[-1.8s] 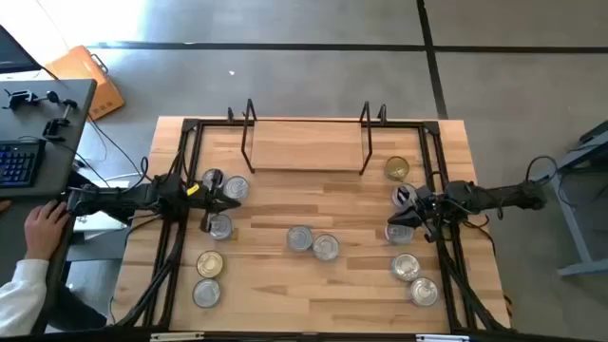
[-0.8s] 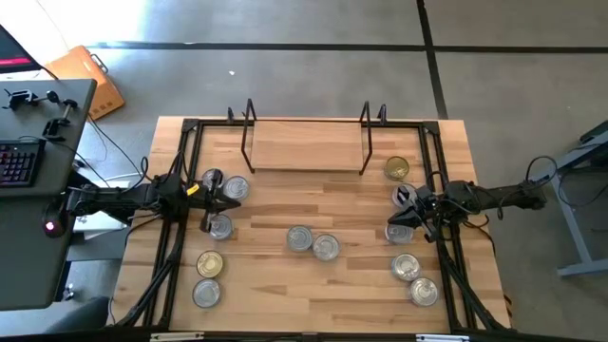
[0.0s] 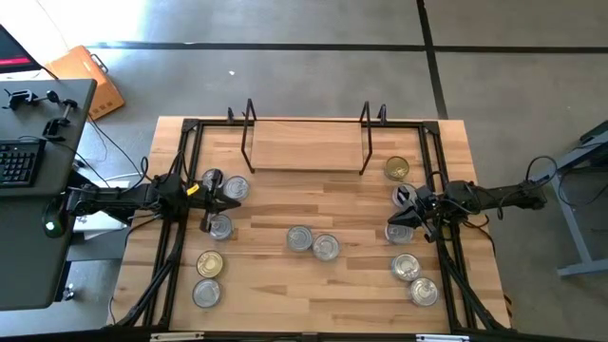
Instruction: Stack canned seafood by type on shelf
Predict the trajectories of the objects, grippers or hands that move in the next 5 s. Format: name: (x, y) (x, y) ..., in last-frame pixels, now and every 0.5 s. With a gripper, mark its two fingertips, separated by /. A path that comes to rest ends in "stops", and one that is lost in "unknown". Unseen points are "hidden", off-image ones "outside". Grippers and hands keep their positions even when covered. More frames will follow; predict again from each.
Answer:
silver seafood can: (326, 247) (326, 247) (326, 247) (326, 247) (326, 247) (326, 247) (326, 247) (326, 247) (326, 247) (323, 232) (321, 219)
robot's right gripper: (388, 222)/(388, 222) (388, 222)/(388, 222) (388, 222)/(388, 222) (388, 222)/(388, 222) (386, 210)/(386, 210) (376, 215)/(376, 215) (346, 206)/(346, 206) (320, 215)/(320, 215) (330, 251)/(331, 244) (325, 239)/(326, 229) (334, 230)/(335, 218)

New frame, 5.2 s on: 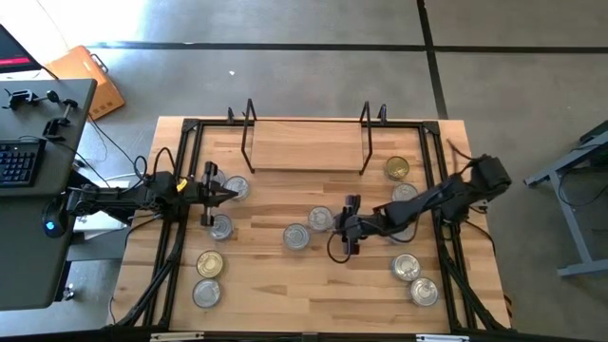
silver seafood can: (321, 219) (311, 216) (312, 212) (316, 198) hidden (343, 205) (334, 221) (321, 250) (322, 252) (323, 238) (325, 224)
silver seafood can: (296, 237) (296, 237) (296, 237) (295, 238) (295, 238) (295, 238) (295, 238) (295, 238) (293, 237) (288, 233) (284, 229)
robot's left gripper: (238, 194)/(238, 194) (235, 191)/(235, 191) (235, 191)/(235, 191) (236, 191)/(236, 192) (237, 190)/(237, 191) (237, 185)/(237, 185) stops
robot's right gripper: (333, 232)/(334, 220) (318, 232)/(317, 219) (313, 214)/(313, 206) (333, 196)/(334, 195) (330, 225)/(330, 225) (354, 214)/(354, 210) (352, 209)/(354, 204) (322, 242)/(322, 239) (313, 251)/(311, 247) (311, 243)/(310, 239) (332, 210)/(332, 209)

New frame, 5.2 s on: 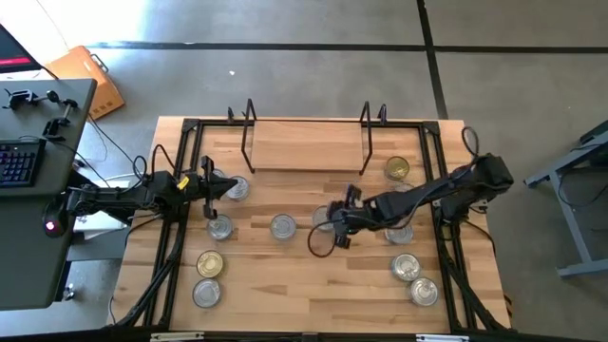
robot's right gripper: (330, 219)/(331, 214) (321, 233)/(321, 222) (332, 220)/(332, 219) (331, 220)/(331, 220) (330, 217)/(330, 217) (328, 226)/(328, 218) (336, 223)/(336, 221) (328, 221)/(328, 221) (323, 221)/(323, 221) stops

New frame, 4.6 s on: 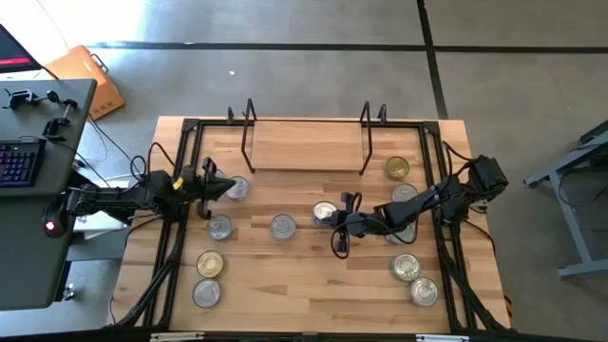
robot's left gripper: (235, 183)/(235, 183) (240, 180)/(240, 180) (261, 191)/(261, 197) (295, 190)/(293, 204) (304, 195)/(302, 207) (313, 200)/(309, 211) (318, 196)/(314, 208) (319, 212)/(313, 221) (325, 212)/(322, 215) (324, 210)/(324, 210) (328, 209)/(328, 209)
robot's right gripper: (322, 221)/(322, 221) (322, 220)/(322, 220) (320, 213)/(320, 213) (320, 208)/(320, 208) (320, 209)/(320, 209) (315, 208)/(315, 208) (313, 208)/(313, 208) (329, 224)/(329, 224) (336, 231)/(336, 231) (336, 238)/(337, 234) (334, 233)/(334, 216)

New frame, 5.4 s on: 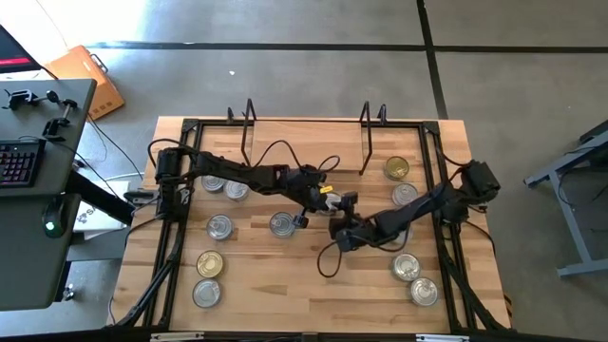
silver seafood can: (330, 203) (326, 197) (321, 186) hidden (330, 202) (329, 203) (321, 210) stops
robot's left gripper: (328, 210)/(328, 210) (324, 209)/(324, 209) (320, 205)/(319, 205) (329, 193)/(329, 193) (322, 213)/(322, 213) (315, 206)/(315, 206) (302, 186)/(302, 186) (303, 208)/(303, 208) (316, 189)/(316, 189) (313, 215)/(313, 216) (322, 216)/(317, 223)
robot's right gripper: (331, 218)/(332, 204) (331, 211)/(331, 211) (341, 219)/(341, 218) (347, 225)/(347, 224) (347, 212)/(350, 210) (340, 206)/(342, 204) (341, 237)/(341, 236) (337, 208)/(338, 207) (337, 229)/(337, 228) (342, 228)/(343, 227) (342, 222)/(343, 222)

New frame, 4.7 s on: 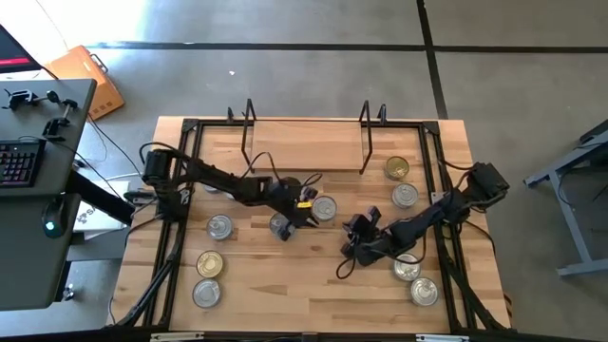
silver seafood can: (324, 208) (324, 208) (322, 203) (324, 207) (327, 211) (331, 215) (330, 214) (324, 197) (328, 151) (335, 147) (335, 144)
robot's left gripper: (319, 224)/(317, 226) (321, 216)/(316, 223) (316, 212)/(315, 212) (320, 217)/(320, 217) (326, 219)/(326, 219) (327, 221)/(327, 221) (327, 220)/(326, 220) (294, 199)/(294, 199) (273, 200)/(273, 200) (267, 204)/(267, 204) (269, 205)/(269, 205)
robot's right gripper: (342, 225)/(343, 224) (342, 222)/(343, 221) (328, 233)/(328, 232) (328, 233)/(331, 227) (329, 236)/(330, 222) (330, 228)/(331, 215) (328, 224)/(329, 218) (321, 205)/(322, 199) (328, 158)/(330, 151) (339, 152)/(341, 142) (343, 145)/(347, 134)

